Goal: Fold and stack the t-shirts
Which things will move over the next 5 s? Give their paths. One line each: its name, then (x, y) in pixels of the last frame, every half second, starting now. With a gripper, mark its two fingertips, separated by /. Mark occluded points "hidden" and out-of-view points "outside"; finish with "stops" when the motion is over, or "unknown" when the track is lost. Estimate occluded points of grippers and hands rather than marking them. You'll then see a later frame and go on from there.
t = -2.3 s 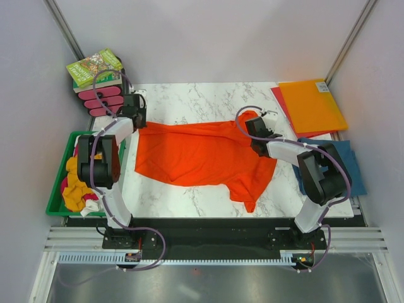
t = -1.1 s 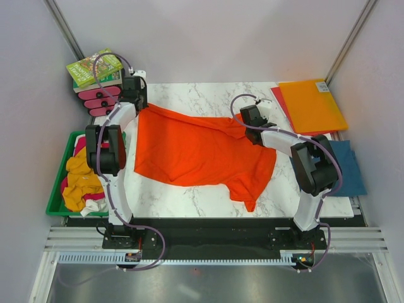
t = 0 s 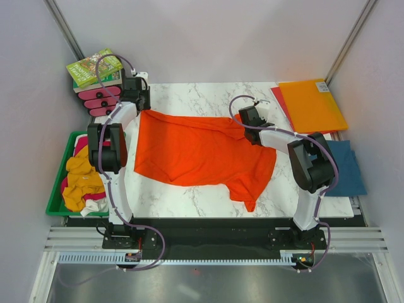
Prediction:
orange t-shirt: (206, 153) (206, 153) (206, 153) (206, 153) (206, 153) (206, 153) (206, 154) (203, 149) (207, 135) (218, 139) (199, 158)
robot's left gripper: (142, 104)/(148, 104) (144, 108)/(149, 108) (144, 106)/(149, 106) (147, 107)/(147, 107) (143, 108)/(150, 108) (146, 108)/(148, 109) (148, 111)/(148, 111) (145, 105)/(145, 105) (123, 81)/(123, 81) (93, 115)/(93, 115) (108, 111)/(108, 111)
robot's right gripper: (256, 132)/(256, 132) (256, 132)/(256, 132) (255, 133)/(255, 133) (255, 133)/(255, 133) (255, 133)/(255, 133) (255, 134)/(255, 134) (255, 133)/(255, 133) (257, 129)/(257, 129) (282, 101)/(282, 101) (350, 83)/(350, 83) (304, 93)/(304, 93)

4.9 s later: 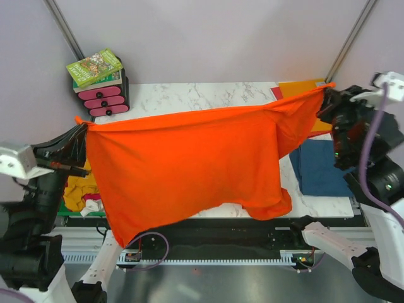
orange t-shirt: (197, 162) (204, 149) (208, 139) (208, 135) (209, 144) (211, 160) (210, 171) (210, 155) (209, 147) (208, 150) (208, 154)
robot's left gripper: (86, 119)/(86, 119) (148, 127)/(148, 127) (146, 89)/(146, 89) (143, 97)/(143, 97) (137, 99)/(137, 99) (87, 127)/(87, 127) (130, 109)/(130, 109) (149, 114)/(149, 114) (148, 97)/(148, 97) (146, 106)/(146, 106) (142, 111)/(142, 111)
robot's right gripper: (327, 86)/(327, 86) (274, 100)/(274, 100) (266, 67)/(266, 67) (265, 104)/(265, 104) (286, 99)/(286, 99) (366, 85)/(366, 85) (305, 86)/(305, 86) (266, 97)/(266, 97) (263, 87)/(263, 87) (264, 106)/(264, 106) (263, 122)/(263, 122)

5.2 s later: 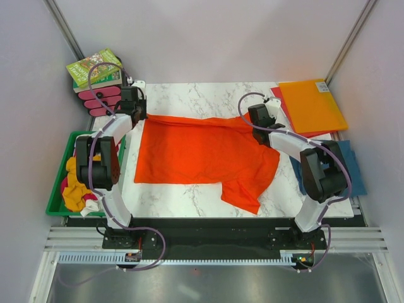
orange t-shirt: (208, 155) (208, 156) (208, 156) (209, 156) (209, 156) (209, 157) (210, 158) (210, 158) (210, 158) (214, 155) (220, 150)
robot's left gripper: (142, 113)/(142, 113) (145, 119)/(145, 119) (147, 121)/(147, 121) (147, 126)/(147, 126) (147, 128)/(147, 128) (148, 130)/(148, 130) (139, 121)/(156, 123) (151, 108)/(161, 109) (158, 118)/(165, 119) (155, 114)/(164, 115) (153, 109)/(166, 110)
robot's right gripper: (264, 128)/(264, 128) (268, 131)/(268, 131) (270, 140)/(270, 140) (267, 150)/(267, 150) (267, 150)/(267, 150) (269, 154)/(269, 154) (258, 130)/(274, 137) (260, 121)/(260, 121) (258, 128)/(258, 128) (261, 120)/(261, 120) (259, 116)/(265, 119)

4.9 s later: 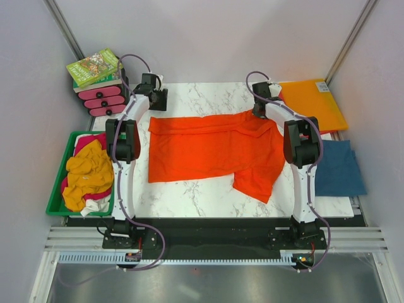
orange t-shirt: (220, 150) (220, 151) (219, 151) (216, 148) (209, 139) stops
robot's left gripper: (154, 109)/(165, 110) (154, 106)/(166, 106) (156, 134)/(167, 134) (157, 135)/(167, 136) (149, 123)/(159, 123) (139, 116)/(154, 117) (132, 151)/(147, 151) (127, 157)/(145, 156) (128, 148)/(147, 148) (139, 142)/(157, 146) (135, 143)/(154, 145)
robot's right gripper: (261, 115)/(261, 116) (264, 115)/(271, 118) (256, 144)/(256, 144) (249, 144)/(249, 144) (244, 136)/(244, 136) (239, 126)/(254, 130) (243, 152)/(260, 154) (242, 164)/(258, 164) (242, 165)/(259, 165) (235, 162)/(251, 162) (239, 165)/(256, 165)

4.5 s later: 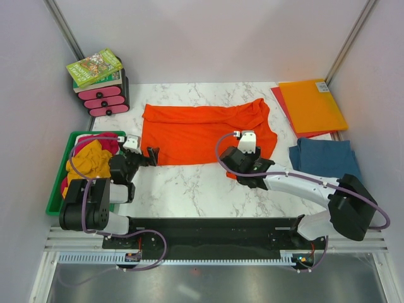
robot's left gripper: (140, 143)/(158, 147) (135, 143)/(154, 145) (135, 143)/(154, 145) (124, 128)/(144, 118) (144, 175)/(158, 166) (139, 165)/(155, 158) (137, 163)/(148, 158) (144, 160)/(144, 160) (146, 163)/(146, 163) stops
robot's right gripper: (235, 162)/(251, 162) (240, 165)/(256, 164) (242, 165)/(259, 164) (242, 166)/(259, 165) (243, 164)/(260, 164) (243, 167)/(260, 166) (243, 171)/(259, 170) (242, 171)/(258, 170) (260, 165)/(276, 168) (256, 169)/(270, 173) (252, 181)/(266, 184)

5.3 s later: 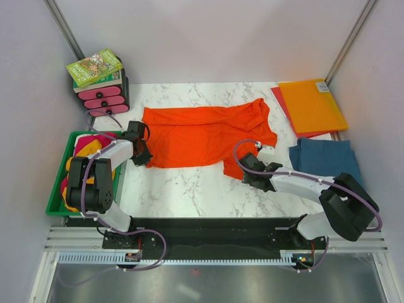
orange t-shirt: (210, 138) (209, 138) (209, 139) (211, 143) (212, 148) (212, 151) (211, 146) stops
robot's left gripper: (147, 163)/(147, 163) (148, 163)/(148, 163) (148, 164)/(148, 164) (148, 161)/(148, 161) (144, 168)/(144, 168) (148, 161)/(148, 161) (146, 161)/(146, 161) (142, 160)/(142, 160) (141, 155)/(141, 155) (144, 151)/(144, 151) (146, 148)/(146, 148)
robot's right gripper: (248, 178)/(263, 182) (248, 177)/(256, 180) (243, 177)/(243, 177) (257, 182)/(257, 182) (262, 184)/(262, 184) (256, 183)/(256, 183) (274, 160)/(274, 160) (278, 143)/(278, 143) (263, 124)/(263, 124) stops

